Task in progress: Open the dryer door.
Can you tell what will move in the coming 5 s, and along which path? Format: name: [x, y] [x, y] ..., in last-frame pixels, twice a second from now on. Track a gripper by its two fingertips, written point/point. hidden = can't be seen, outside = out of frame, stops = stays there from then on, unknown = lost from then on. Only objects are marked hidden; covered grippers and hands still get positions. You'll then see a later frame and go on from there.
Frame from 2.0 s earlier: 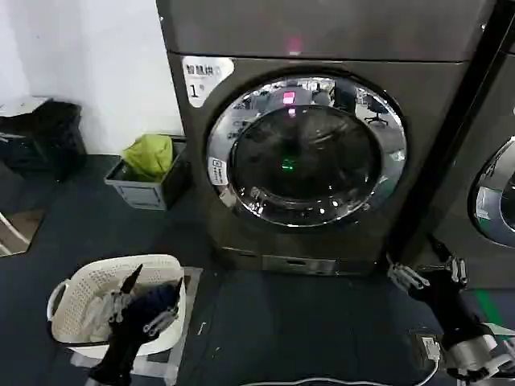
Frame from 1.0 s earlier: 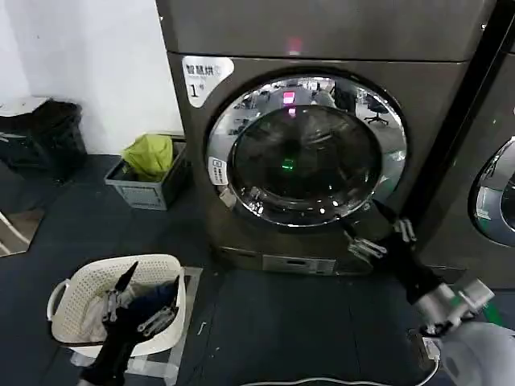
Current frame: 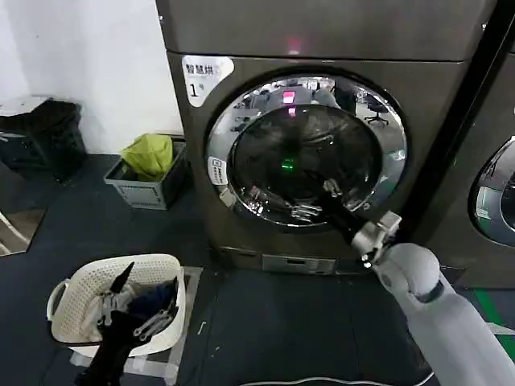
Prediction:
round glass dryer door with chrome rim: [306, 151] [306, 151] [306, 151] [306, 151] [306, 151] [306, 151] [305, 152] [304, 160] [303, 168] [306, 179] [313, 191]
left gripper: [134, 262]/[176, 277] [133, 263]/[176, 277] [132, 263]/[175, 277] [131, 263]/[174, 277] [131, 262]/[174, 277] [130, 262]/[174, 277] [130, 262]/[173, 277] [129, 260]/[171, 274] [121, 249]/[162, 261] [125, 224]/[163, 236] [134, 207]/[171, 223]
right gripper: [277, 196]/[307, 171] [258, 193]/[284, 165] [239, 190]/[263, 159] [226, 189]/[249, 160] [217, 188]/[240, 163] [210, 187]/[232, 165] [204, 191]/[226, 166] [200, 206]/[223, 173] [204, 224]/[226, 181] [224, 251]/[233, 197] [251, 282]/[247, 215]

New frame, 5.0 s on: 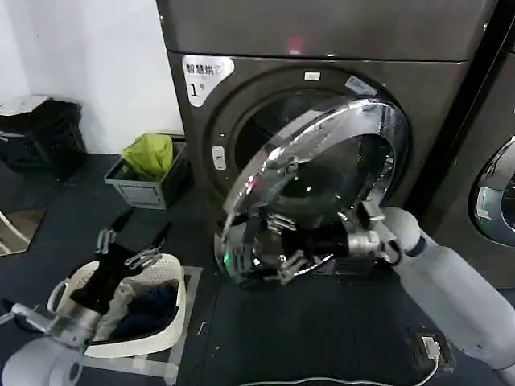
round glass dryer door with chrome rim: [313, 191] [323, 207] [336, 217] [339, 220] [363, 230] [446, 251] [478, 244] [488, 234] [491, 232] stops
left gripper: [134, 207]/[171, 223] [158, 197]/[192, 215] [214, 188]/[241, 212] [260, 192]/[286, 227] [314, 203]/[335, 244] [373, 219]/[390, 262] [426, 228]/[447, 269] [443, 220]/[469, 260] [437, 225]/[466, 263] [432, 232]/[466, 271] [312, 241]/[340, 273]
right gripper: [251, 282]/[247, 215] [299, 300]/[284, 233] [356, 293]/[346, 237] [449, 290]/[468, 247] outside outside outside outside outside outside outside

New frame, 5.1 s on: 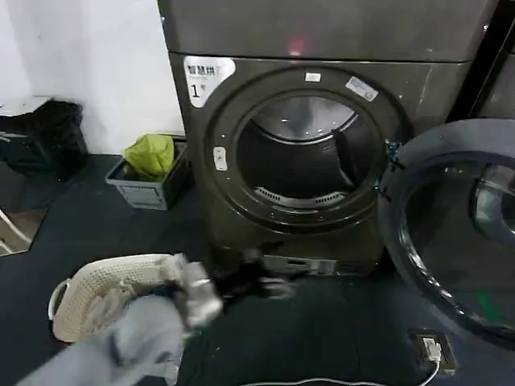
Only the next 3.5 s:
left gripper: [282, 243]/[309, 273] [153, 257]/[171, 279] [150, 282]/[126, 294] [133, 276]/[101, 289] [123, 269]/[92, 285] [121, 269]/[90, 286] [120, 271]/[89, 287] [119, 272]/[87, 289]

